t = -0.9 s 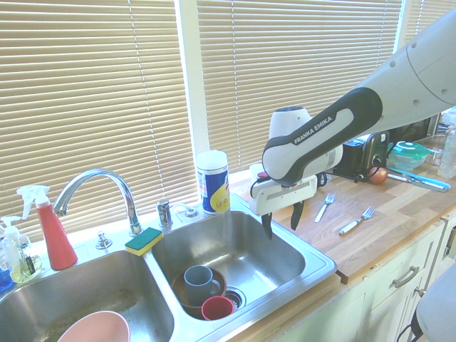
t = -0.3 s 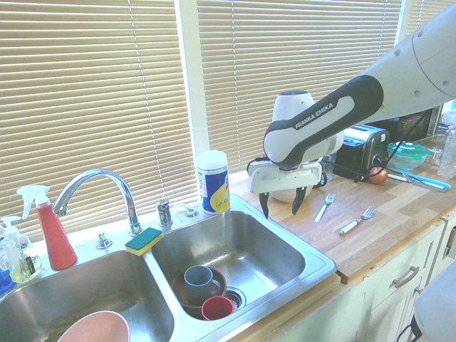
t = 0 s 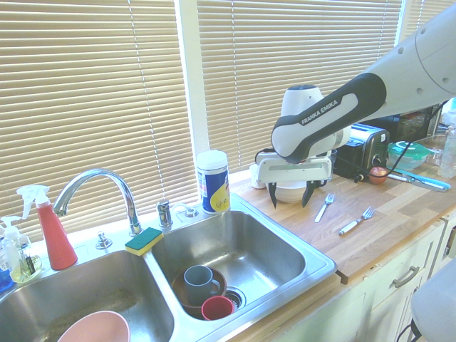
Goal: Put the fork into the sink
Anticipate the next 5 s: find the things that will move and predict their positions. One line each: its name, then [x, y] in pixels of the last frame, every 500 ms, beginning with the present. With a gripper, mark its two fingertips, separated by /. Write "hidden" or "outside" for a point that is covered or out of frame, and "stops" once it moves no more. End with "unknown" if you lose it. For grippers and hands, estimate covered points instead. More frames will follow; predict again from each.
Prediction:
thick-handled metal fork: [356, 222] [356, 222] [356, 222] [356, 222] [356, 222] [356, 222] [356, 219] [327, 203] [281, 211] [240, 245] [231, 268]
robot gripper: [275, 208]/[304, 207] [309, 206]/[337, 212] [328, 214]/[354, 224] [332, 224]/[357, 233] [337, 225]/[356, 234] [344, 229]/[354, 234] [347, 226]/[352, 230] [319, 211]/[325, 214] [278, 218]/[284, 219] [240, 251]/[246, 249] [231, 274]/[238, 271]

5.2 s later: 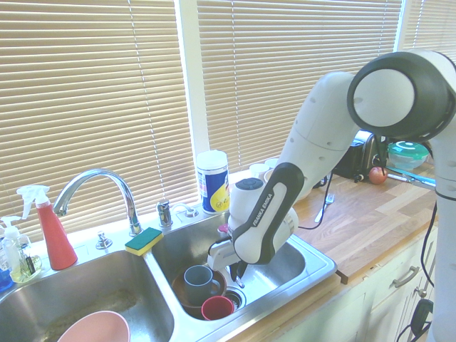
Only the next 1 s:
thick-handled metal fork: [234, 275] [235, 282] [236, 290]
robot gripper: [234, 281]/[240, 279] [235, 288]/[244, 285] [237, 295]/[247, 291]

